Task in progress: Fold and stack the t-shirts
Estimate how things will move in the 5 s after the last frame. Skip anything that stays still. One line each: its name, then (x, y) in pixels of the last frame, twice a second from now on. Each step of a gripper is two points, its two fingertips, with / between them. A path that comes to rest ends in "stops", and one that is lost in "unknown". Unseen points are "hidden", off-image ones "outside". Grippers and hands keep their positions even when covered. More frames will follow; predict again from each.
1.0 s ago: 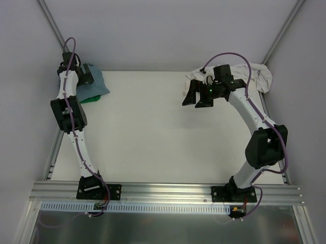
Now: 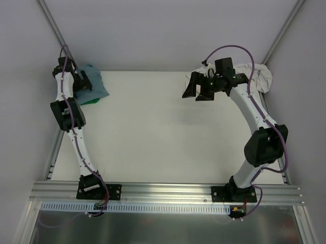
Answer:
blue-grey folded t-shirt: (85, 86) (85, 86) (85, 86) (85, 86) (86, 85) (93, 84) (100, 85) (100, 87) (99, 89) (98, 90) (97, 91)
green folded t-shirt: (86, 93) (86, 93) (86, 93) (87, 93) (89, 92) (96, 91) (103, 91) (103, 93) (102, 95) (101, 96) (100, 97)
robot's left gripper: (77, 98)/(90, 91) (77, 98)/(91, 91) (79, 98)/(93, 91) (82, 98)/(96, 92) (86, 98)/(99, 92) (96, 96)/(109, 91) (104, 96)/(117, 92) (102, 98)/(116, 92) (97, 102)/(111, 98) (96, 102)/(111, 99) (95, 102)/(111, 102)
robot's right gripper: (183, 96)/(196, 99) (183, 97)/(196, 100) (184, 97)/(197, 100) (184, 97)/(197, 100) (185, 98)/(198, 101) (186, 98)/(199, 101) (186, 97)/(199, 100) (188, 95)/(201, 98) (188, 94)/(200, 97) (189, 95)/(201, 98) (191, 100)/(203, 104)

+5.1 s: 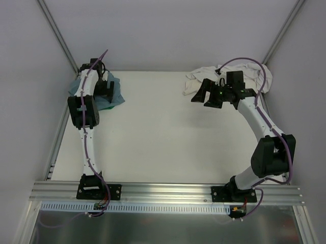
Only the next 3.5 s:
robot's left gripper: (95, 102)/(110, 103) (92, 102)/(108, 103) (84, 69)/(102, 69) (104, 61)/(119, 57) (126, 71)/(137, 69) (135, 68)/(133, 59) (118, 39)/(125, 37) (112, 65)/(127, 63)
robot's right gripper: (192, 100)/(204, 104) (193, 100)/(206, 105) (192, 101)/(204, 105) (193, 90)/(204, 93) (183, 82)/(195, 83) (190, 84)/(204, 84) (197, 77)/(213, 75) (202, 83)/(220, 82)

